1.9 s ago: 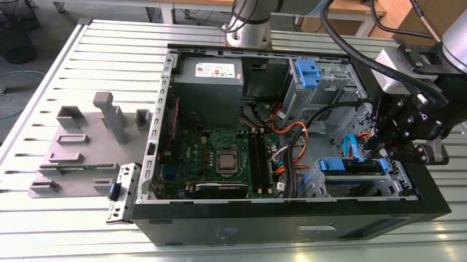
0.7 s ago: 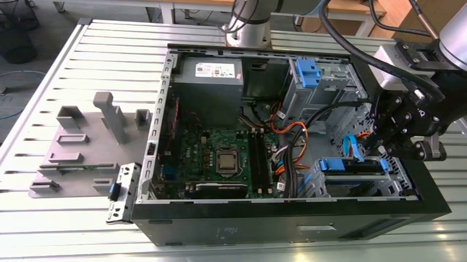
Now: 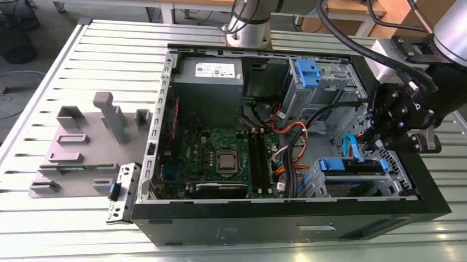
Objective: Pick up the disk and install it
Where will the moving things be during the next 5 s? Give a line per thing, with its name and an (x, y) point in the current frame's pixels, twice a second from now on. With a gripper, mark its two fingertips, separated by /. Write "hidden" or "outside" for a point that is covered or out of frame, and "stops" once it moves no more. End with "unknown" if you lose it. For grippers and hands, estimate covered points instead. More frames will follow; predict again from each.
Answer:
gripper: (367, 140)/(371, 148) (367, 139)/(370, 146) (366, 138)/(370, 145) (366, 138)/(370, 145) (366, 136)/(370, 147) (368, 136)/(373, 147) (370, 136)/(375, 146) (370, 134)/(375, 145) (371, 134)/(377, 144) (374, 134)/(379, 145) (377, 134)/(382, 145)

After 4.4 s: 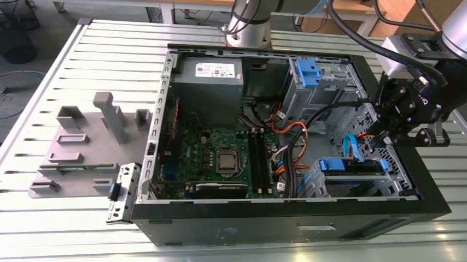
gripper: (373, 134)/(378, 144) (377, 134)/(382, 145) (379, 135)/(384, 145) (380, 135)/(385, 146) (380, 135)/(385, 146) (380, 135)/(385, 146) (381, 137)/(384, 144) (382, 139)/(383, 142) (381, 139)/(383, 142) (377, 139)/(379, 142) (375, 140)/(377, 143)

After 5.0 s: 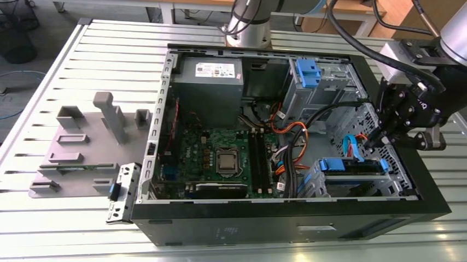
gripper: (375, 140)/(377, 143) (375, 143)/(377, 146) (377, 147)/(379, 151) (378, 150)/(380, 153) (380, 153)/(381, 156) (381, 157)/(383, 160) stops

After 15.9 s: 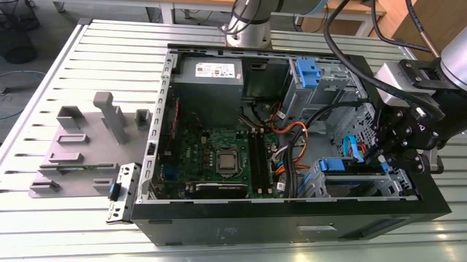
gripper: (371, 157)/(372, 161) (371, 157)/(372, 161) (370, 158)/(372, 161) (369, 159)/(371, 162) (369, 159)/(371, 162) (369, 159)/(371, 162) (368, 157)/(371, 164) (370, 156)/(373, 163) (373, 152)/(376, 160) (375, 150)/(379, 158) (378, 148)/(381, 156)

